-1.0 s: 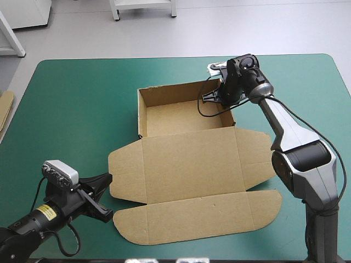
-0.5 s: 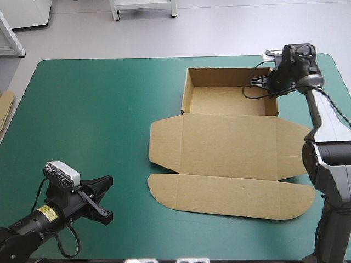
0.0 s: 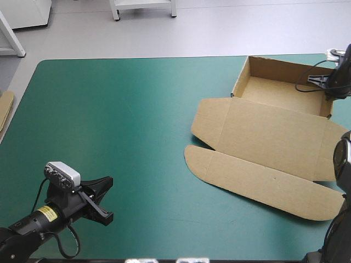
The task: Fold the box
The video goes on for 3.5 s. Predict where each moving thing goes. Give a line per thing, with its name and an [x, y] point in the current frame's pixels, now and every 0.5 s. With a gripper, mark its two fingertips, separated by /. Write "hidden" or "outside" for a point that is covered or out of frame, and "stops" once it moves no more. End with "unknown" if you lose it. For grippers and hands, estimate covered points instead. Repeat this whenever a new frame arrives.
brown cardboard box: [274, 138] [310, 141] [318, 142] stops
right gripper: [327, 99]/[331, 100] outside outside outside outside outside outside [180, 98]/[190, 112]

